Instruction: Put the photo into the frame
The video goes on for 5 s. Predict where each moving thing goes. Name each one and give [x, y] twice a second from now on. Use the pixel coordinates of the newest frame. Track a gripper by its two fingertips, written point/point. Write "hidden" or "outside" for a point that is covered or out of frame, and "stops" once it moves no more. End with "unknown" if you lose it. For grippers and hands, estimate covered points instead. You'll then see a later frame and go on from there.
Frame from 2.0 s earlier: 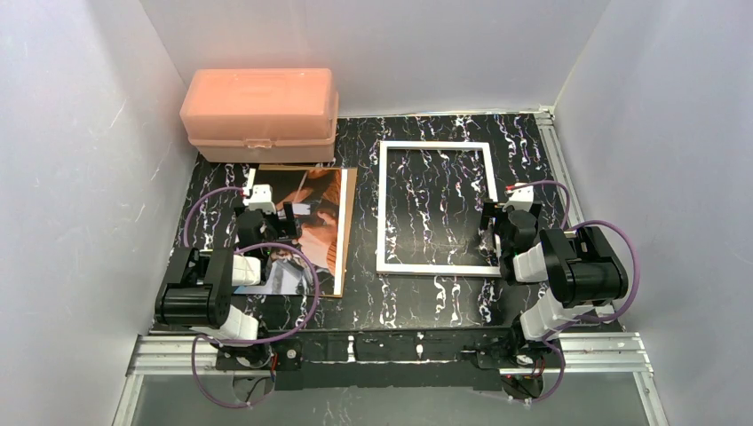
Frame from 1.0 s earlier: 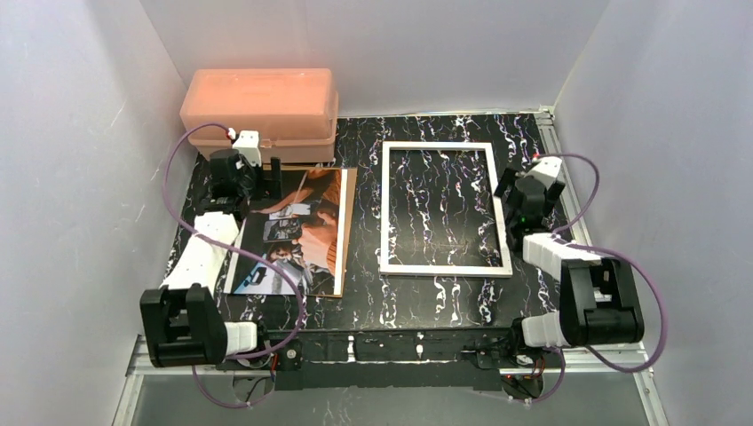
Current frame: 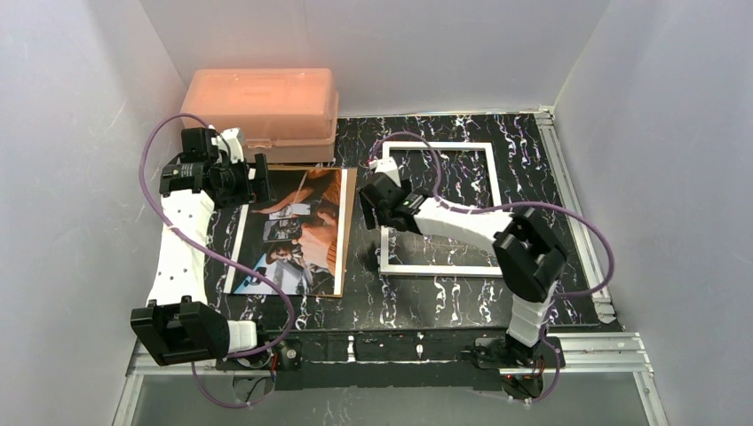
white and wood picture frame: [442, 207] [442, 207] [432, 199] [413, 178] [387, 146] [358, 126] [344, 122] [337, 122] [344, 131] [354, 146] [367, 163]
robot's left gripper: [242, 204]/[275, 196] [243, 210]/[276, 202] [240, 214]/[274, 206] [244, 212]/[277, 204] [269, 200]/[296, 188] [312, 194]/[337, 184] [321, 196]/[346, 187] [331, 189]/[346, 183] [325, 188]/[330, 186] [301, 180]/[306, 179] [294, 171]/[300, 172]
robot's right gripper: [375, 216]/[403, 210] [381, 227]/[403, 220] [385, 222]/[390, 220] [356, 181]/[363, 180] [360, 139]/[366, 141] [341, 114]/[345, 118] [335, 109]/[336, 115] [345, 111]/[345, 117] [362, 116]/[361, 122] [390, 119]/[394, 139] [413, 158]/[420, 164]

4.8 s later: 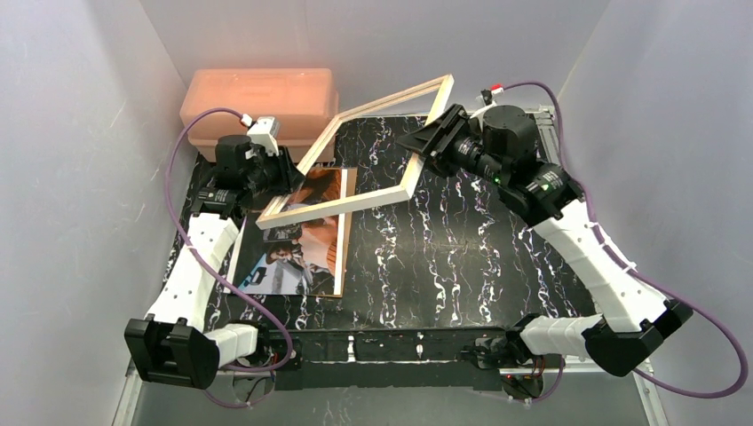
white and wood picture frame: [359, 155] [385, 179] [411, 202] [429, 203] [427, 199] [431, 207] [433, 217] stops
robot's left gripper: [295, 175]/[301, 175] [308, 180]/[313, 180] [307, 194]/[335, 196] [303, 194]/[332, 196] [289, 186]/[320, 187] [284, 184]/[316, 183] [279, 181]/[312, 181] [264, 179]/[296, 174] [237, 195]/[269, 184] [228, 200]/[260, 189] [225, 207]/[258, 197]
robot's right gripper: [400, 139]/[410, 152] [428, 175]/[436, 180] [446, 185]/[454, 189] [453, 189]/[461, 192] [462, 196]/[470, 199] [484, 223]/[494, 225] [482, 235]/[496, 235] [450, 214]/[479, 215] [360, 215]/[382, 211] [368, 215]/[375, 214] [377, 225]/[383, 224]

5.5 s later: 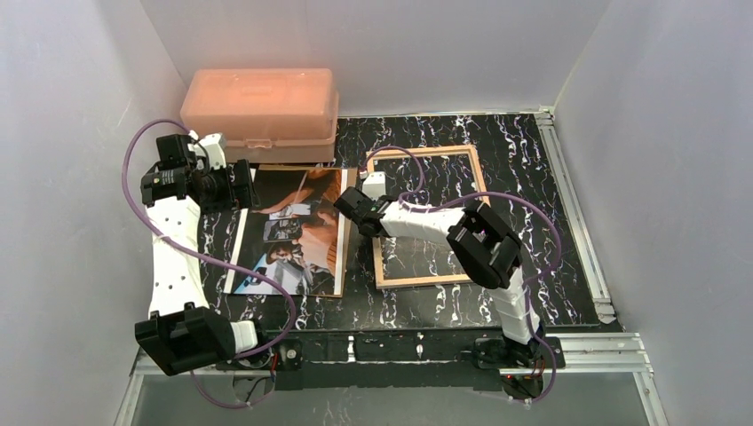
robot's left gripper: [224, 209]/[258, 201] [226, 214]/[260, 207] [212, 221]/[241, 216] [209, 237]/[230, 235] [213, 241]/[232, 239] [224, 241]/[239, 239] [225, 241]/[239, 238] [225, 241]/[239, 238] [226, 240]/[238, 239] stops
robot's right gripper: [373, 225]/[379, 225] [373, 223]/[385, 223] [338, 201]/[363, 201] [330, 220]/[355, 219] [331, 216]/[357, 216] [329, 215]/[354, 218] [327, 211]/[351, 217] [333, 206]/[358, 210] [332, 210]/[357, 214] [329, 211]/[352, 217] [321, 204]/[344, 212]

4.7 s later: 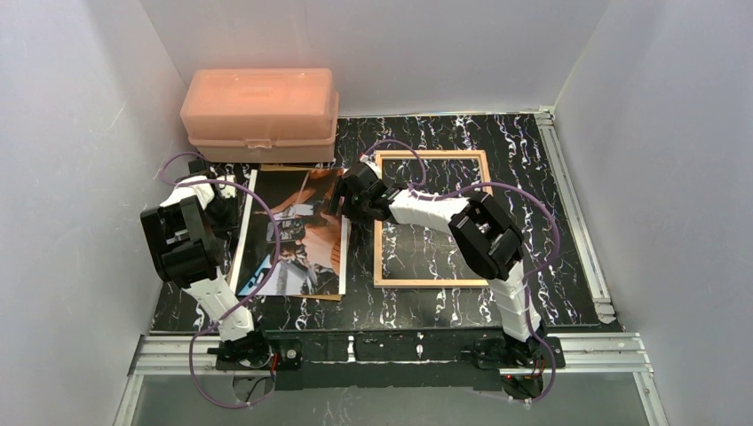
colour photo print: [294, 229] [294, 229] [294, 229] [294, 229] [293, 231] [293, 233] [292, 233] [282, 226] [279, 223] [283, 222] [286, 221]
robot's right gripper: [327, 211]/[350, 218] [328, 208]/[352, 215] [329, 225]/[356, 229] [327, 236]/[354, 239] [321, 237]/[348, 240] [319, 235]/[346, 240] [320, 237]/[343, 243] [310, 222]/[326, 230] [296, 225]/[307, 233] [307, 217]/[319, 225] [312, 216]/[318, 220]

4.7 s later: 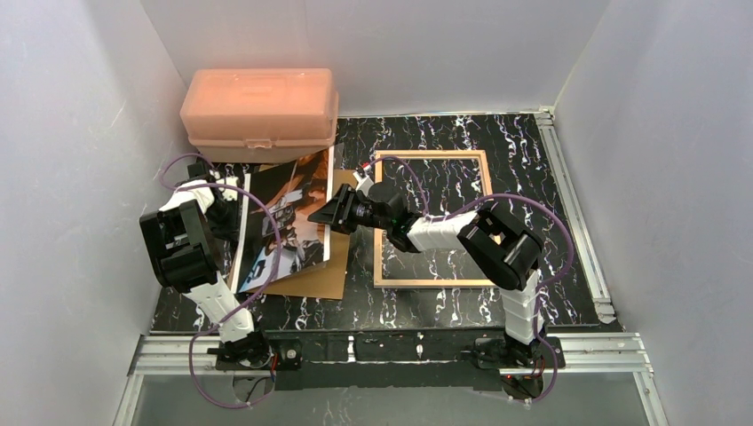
colour photo print: [285, 221] [287, 221] [289, 221] [289, 221] [289, 221] [290, 222] [295, 221] [302, 225] [305, 229] [308, 233] [309, 235]
brown backing board: [295, 231] [297, 231] [298, 231] [298, 231] [298, 231] [298, 231] [298, 230] [304, 229] [309, 229] stops
clear plastic sheet: [291, 220] [293, 220] [296, 220] [296, 220] [296, 220] [297, 221] [302, 219] [313, 221] [324, 221] [361, 214] [378, 215]
robot's left gripper: [234, 242]/[239, 241] [235, 243]/[241, 243] [235, 244]/[241, 243] [234, 244]/[240, 243] [233, 244]/[239, 244] [233, 244]/[239, 244] [233, 244]/[239, 244] [239, 248]/[245, 248] [246, 249]/[252, 249] [245, 249]/[252, 250] [258, 218]/[273, 219]
robot's right gripper: [310, 217]/[317, 223] [321, 217]/[326, 222] [325, 215]/[329, 218] [331, 216]/[335, 219] [334, 215]/[336, 217] [338, 216]/[339, 217] [343, 216]/[343, 216] [356, 214]/[356, 214] [369, 222]/[369, 222] [405, 190]/[405, 190] [418, 177]/[418, 177]

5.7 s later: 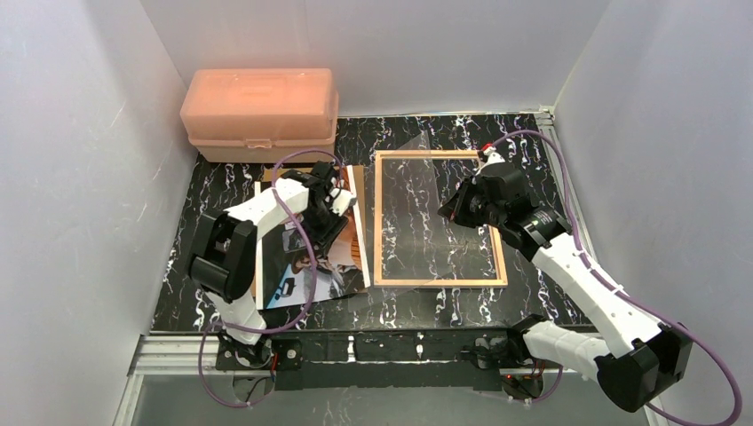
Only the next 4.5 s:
colour photo print: [309, 237] [309, 236] [309, 235] [308, 234] [309, 235] [312, 237] [311, 237] [303, 238] [296, 239] [293, 239]
clear plastic sheet: [387, 220] [382, 222] [378, 223] [375, 222] [381, 215] [416, 192] [445, 172] [446, 173] [447, 174] [430, 166]
robot's left gripper: [315, 248]/[325, 254] [319, 252]/[327, 258] [319, 252]/[326, 258] [319, 252]/[326, 258] [315, 250]/[325, 258] [308, 220]/[329, 231] [348, 219]/[370, 228] [370, 227]/[384, 233] [361, 236]/[372, 242] [343, 198]/[369, 202]
robot's right gripper: [440, 210]/[440, 210] [430, 216]/[434, 218] [419, 219]/[429, 223] [408, 220]/[416, 225] [419, 216]/[419, 216] [442, 179]/[442, 179] [473, 166]/[473, 166] [483, 171]/[483, 171] [474, 170]/[474, 170] [458, 159]/[458, 159]

